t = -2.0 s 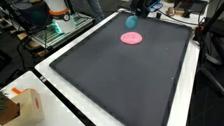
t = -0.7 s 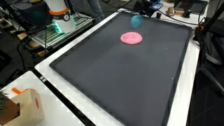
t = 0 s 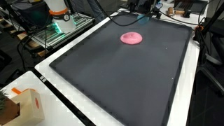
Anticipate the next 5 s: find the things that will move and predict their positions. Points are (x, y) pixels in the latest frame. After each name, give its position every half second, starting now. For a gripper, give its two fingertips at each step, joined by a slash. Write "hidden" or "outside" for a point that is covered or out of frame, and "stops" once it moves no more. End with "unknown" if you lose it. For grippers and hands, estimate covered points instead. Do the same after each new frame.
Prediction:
teal round-headed scoop: (143, 18) (138, 15) (136, 16) (134, 18) (133, 20) (133, 21) (133, 22) (134, 21) (135, 20) (138, 20) (139, 21)
gripper: (147, 16)/(148, 8) (143, 17)/(144, 8) (140, 17)/(141, 8) (139, 20)/(140, 11) (138, 22)/(140, 14) (138, 24)/(139, 15) (137, 24)/(139, 16) (138, 23)/(140, 15) (141, 21)/(143, 12) (142, 20)/(144, 12) (143, 18)/(145, 10)

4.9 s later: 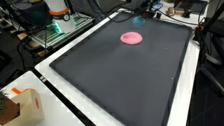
teal round-headed scoop: (139, 21) (139, 21) (138, 21) (138, 21) (137, 21) (136, 23) (135, 26) (135, 29) (136, 32) (137, 32) (138, 32)
gripper: (143, 18)/(145, 11) (144, 15)/(146, 9) (143, 14)/(145, 8) (142, 13)/(144, 8) (142, 15)/(144, 9) (139, 23)/(140, 15) (140, 28)/(140, 20) (140, 32)/(140, 23) (141, 36)/(141, 28) (141, 37)/(142, 30) (141, 37)/(142, 30)

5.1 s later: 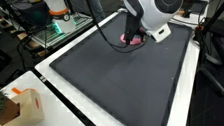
teal round-headed scoop: (138, 32) (137, 31) (137, 32) (137, 33) (136, 33) (138, 33) (139, 30) (141, 27) (142, 25) stops
gripper: (141, 37)/(142, 30) (140, 40)/(142, 32) (140, 39)/(142, 32) (139, 40)/(142, 33) (140, 40)/(142, 32) (140, 38)/(143, 30) (142, 34)/(144, 26) (145, 26)/(146, 18) (149, 20)/(150, 14) (148, 18)/(148, 13) (144, 17)/(145, 13)

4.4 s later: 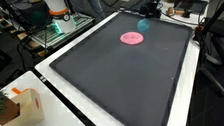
teal round-headed scoop: (143, 24) (142, 24) (140, 24) (139, 25) (137, 27) (134, 29) (130, 29) (127, 31) (126, 34) (125, 36) (126, 36)
gripper: (149, 18)/(149, 13) (145, 17)/(145, 13) (144, 17)/(144, 13) (144, 17)/(144, 13) (144, 17)/(146, 15) (140, 18)/(143, 19) (136, 17)/(139, 20) (135, 21)/(138, 24) (133, 23)/(137, 27) (133, 25)/(136, 29) (133, 26)/(137, 30)

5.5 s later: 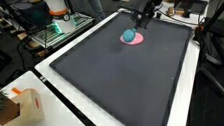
teal round-headed scoop: (129, 35) (134, 32) (136, 28) (138, 27) (140, 25) (140, 24) (139, 23) (138, 23) (136, 24) stops
gripper: (138, 24)/(141, 27) (142, 21)/(145, 22) (144, 18)/(147, 17) (146, 18)/(147, 16) (146, 19)/(148, 14) (145, 19)/(146, 12) (144, 20)/(144, 12) (142, 21)/(143, 13) (141, 24)/(141, 17) stops

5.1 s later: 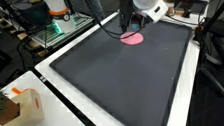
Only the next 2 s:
teal round-headed scoop: (135, 24) (135, 19) (135, 16) (137, 15) (140, 14)
gripper: (140, 25)/(140, 17) (140, 20)/(139, 12) (139, 14)/(139, 6) (141, 9)/(141, 2) (145, 5)/outside

